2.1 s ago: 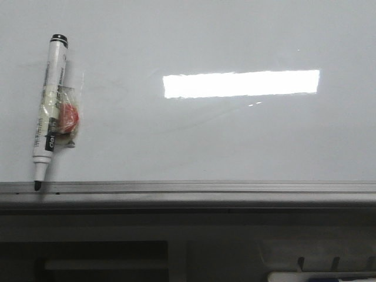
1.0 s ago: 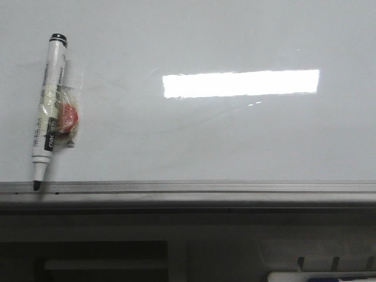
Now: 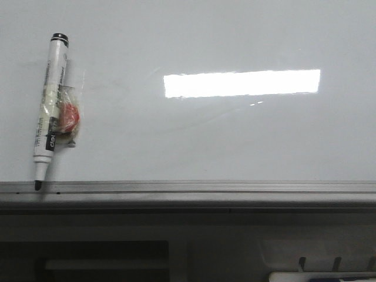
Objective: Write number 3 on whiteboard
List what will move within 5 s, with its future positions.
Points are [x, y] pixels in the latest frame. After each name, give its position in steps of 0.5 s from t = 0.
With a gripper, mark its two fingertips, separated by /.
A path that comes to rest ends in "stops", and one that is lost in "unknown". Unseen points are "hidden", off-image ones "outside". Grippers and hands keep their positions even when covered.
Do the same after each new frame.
white marker with taped red magnet: [51, 108] [51, 108] [51, 108] [51, 108] [51, 108] [51, 108] [51, 108] [51, 108] [54, 107] [62, 79] [100, 60]
left gripper: outside outside outside outside outside outside [22, 100]/[6, 103] [71, 132]/[38, 131] [65, 144]/[48, 134] [69, 130]/[56, 120] [92, 123]/[80, 100]

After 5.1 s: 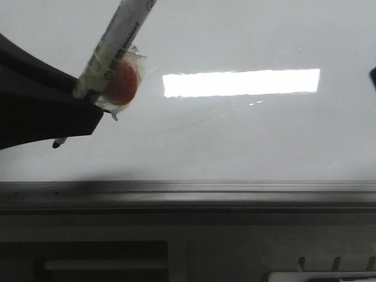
white marker with taped red magnet: [109, 58] [148, 102] [162, 69] [176, 36] [190, 3] [174, 15] [179, 14] [196, 24] [194, 60] [199, 79] [180, 88]
left gripper: [98, 122]/[86, 96] [122, 168]/[112, 134] [112, 132]/[97, 96] [103, 97]/[81, 58] [94, 61]/[66, 21] [67, 47]/[39, 22] [65, 47]/[36, 22] [65, 47]/[36, 22] [65, 47]/[36, 22] [67, 48]/[39, 23] [91, 83]/[64, 47]
right gripper: [373, 79]/[375, 59] [188, 101]/[209, 59] outside outside outside outside [177, 3]/[193, 1] outside [205, 43]/[223, 43] [209, 63]/[225, 61] [188, 71]/[205, 67]

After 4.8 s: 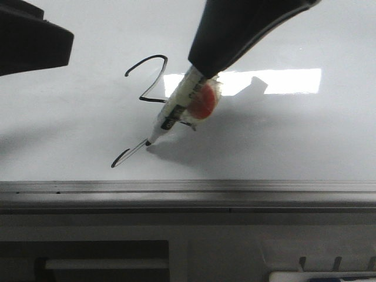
white marker with taped red magnet: [193, 84] [162, 95] [132, 88] [122, 85] [84, 77] [50, 98] [53, 101] stops
left gripper: [71, 50]/[43, 23] [121, 132]/[95, 81] [130, 150]/[107, 109] [122, 142]/[99, 116] [94, 128]/[66, 111] [71, 136]/[39, 85] [68, 110]/[30, 85] [49, 70]/[13, 87] outside outside outside
right gripper: [199, 69]/[215, 65] [172, 74]/[190, 70] [139, 69]/[157, 66] [129, 53]/[164, 48] [109, 16]/[194, 2] [125, 14]/[202, 5] [141, 16]/[202, 8] [163, 16]/[200, 11] outside outside outside

